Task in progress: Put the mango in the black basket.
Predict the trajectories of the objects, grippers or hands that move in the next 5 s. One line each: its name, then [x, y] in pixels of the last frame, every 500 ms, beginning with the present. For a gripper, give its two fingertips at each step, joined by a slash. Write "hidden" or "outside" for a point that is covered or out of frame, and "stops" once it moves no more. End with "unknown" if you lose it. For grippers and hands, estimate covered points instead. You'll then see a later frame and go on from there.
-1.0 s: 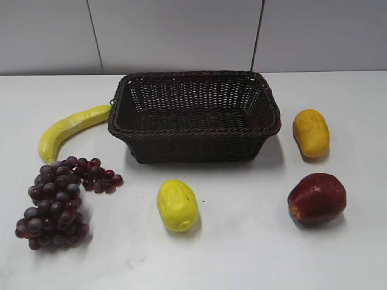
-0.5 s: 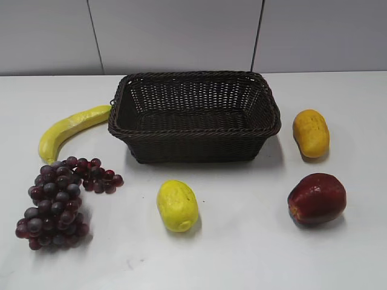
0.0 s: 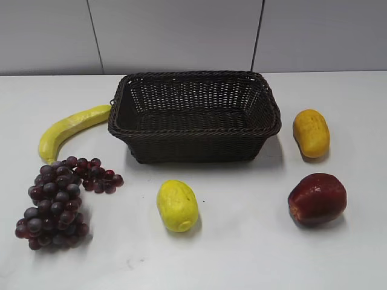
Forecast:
orange-yellow mango: [311, 133] [311, 133] [311, 133] [311, 133] [312, 133] [314, 133] [300, 76] [224, 86] [223, 111] [219, 118] [218, 120]
robot's right gripper: outside outside [375, 62]/outside [315, 100]/[351, 95] [302, 127]/[333, 122] [300, 134]/[328, 130] [283, 73]/[313, 67] [207, 84]/[234, 75] [206, 113]/[232, 103] [230, 65]/[261, 49] outside

